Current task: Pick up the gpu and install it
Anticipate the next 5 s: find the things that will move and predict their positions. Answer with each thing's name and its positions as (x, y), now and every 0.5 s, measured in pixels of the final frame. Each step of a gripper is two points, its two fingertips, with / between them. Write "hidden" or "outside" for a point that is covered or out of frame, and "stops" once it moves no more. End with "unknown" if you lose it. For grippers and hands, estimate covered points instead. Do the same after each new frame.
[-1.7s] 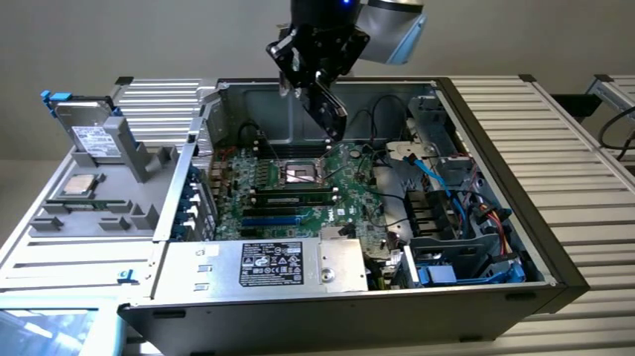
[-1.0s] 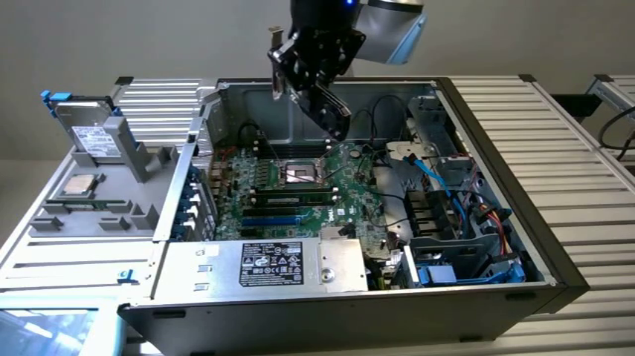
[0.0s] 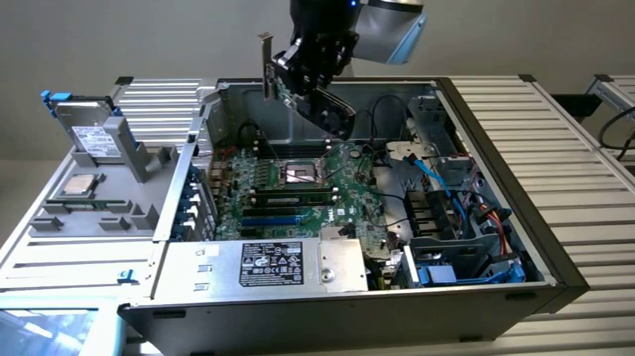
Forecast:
graphics card: (308, 103) (307, 104) (306, 106) (306, 107) (306, 108) (306, 110) (306, 111) (306, 113) (307, 115) stops
gripper: (318, 103)/(309, 109) (317, 105)/(308, 111) (316, 106)/(308, 113) (315, 108)/(309, 115) (314, 109)/(309, 117) (313, 111)/(310, 118) (314, 112)/(311, 119) (317, 113)/(315, 121) (316, 115)/(315, 123) stops

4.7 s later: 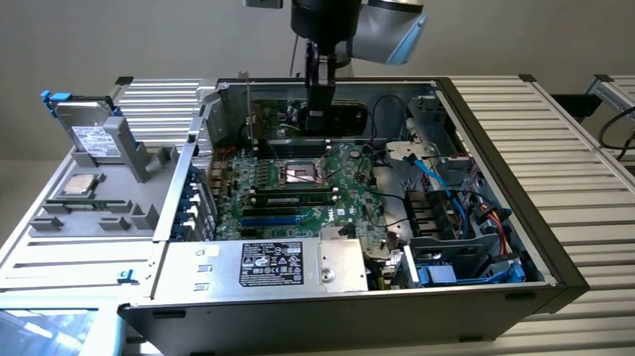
graphics card: (308, 118) (306, 119) (304, 120) (303, 122) (299, 128) (295, 135) (292, 142) (289, 148) (288, 154) (282, 161) (274, 167)
gripper: (316, 118)/(317, 126) (317, 121)/(317, 129) (316, 122)/(317, 129) (313, 123)/(314, 130) (302, 124)/(303, 131) (299, 130)/(299, 138) (299, 140)/(299, 148) (299, 148)/(299, 156) (298, 152)/(298, 160) (293, 160)/(292, 169) (285, 165)/(283, 174)

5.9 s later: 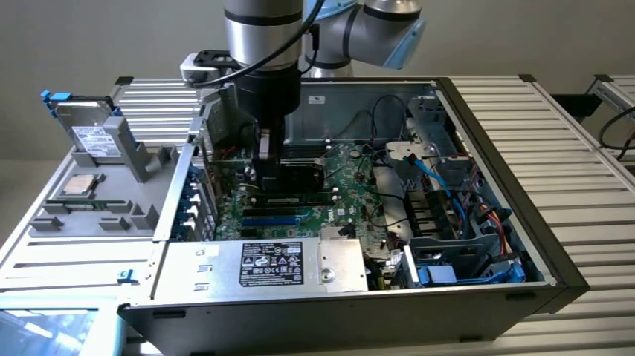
graphics card: (265, 178) (265, 183) (266, 187) (266, 189) (266, 190) (266, 191) (265, 193) (264, 195) (264, 197) stops
gripper: (276, 176)/(275, 185) (277, 182)/(275, 192) (277, 185)/(275, 194) (277, 186)/(275, 195) (277, 186)/(275, 195) (277, 187)/(276, 197) (276, 191)/(276, 201) (276, 193)/(275, 203) (275, 194)/(275, 204) stops

